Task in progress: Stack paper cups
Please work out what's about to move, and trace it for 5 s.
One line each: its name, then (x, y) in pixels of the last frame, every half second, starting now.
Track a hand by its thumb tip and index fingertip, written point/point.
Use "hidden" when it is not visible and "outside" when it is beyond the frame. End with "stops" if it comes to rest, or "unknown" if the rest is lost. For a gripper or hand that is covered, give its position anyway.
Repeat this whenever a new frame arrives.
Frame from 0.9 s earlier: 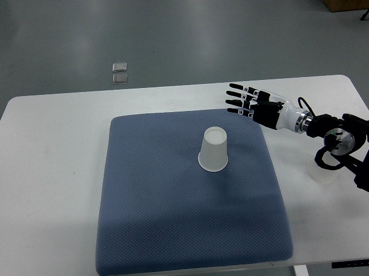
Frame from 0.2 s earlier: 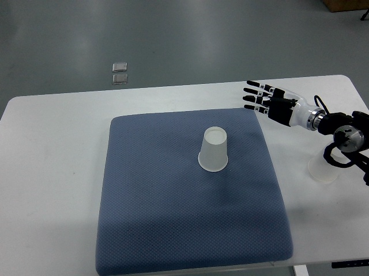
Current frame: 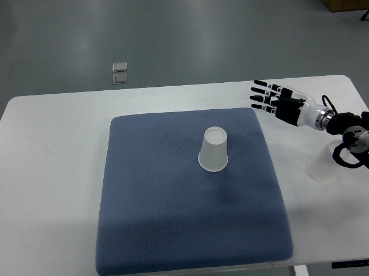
white paper cup: (329, 162) (329, 162) (329, 162) (329, 162) (329, 162) (328, 160) (324, 149) (320, 137) (307, 124) (257, 102) (228, 116)
five-fingered robot hand: (283, 91)/(254, 82) (296, 99)/(291, 70) (333, 125)/(312, 84) (360, 168)/(326, 132) (340, 169)/(312, 133) (334, 168)/(311, 140) (330, 156)/(309, 132) (325, 145)/(307, 124) (312, 131)/(295, 113) (265, 109)/(243, 90) (235, 121)/(215, 104)

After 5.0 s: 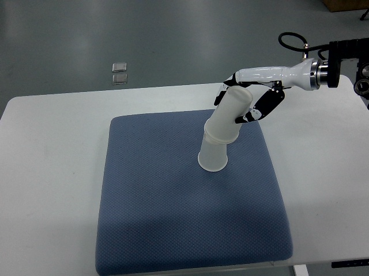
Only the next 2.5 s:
white paper cup: (228, 116) (223, 122) (218, 135) (213, 146) stops
five-fingered robot hand: (235, 121)/(214, 104) (230, 128)/(210, 112) (232, 134)/(208, 108) (241, 126)/(219, 89) (251, 95)/(245, 76) (273, 94)/(243, 86)

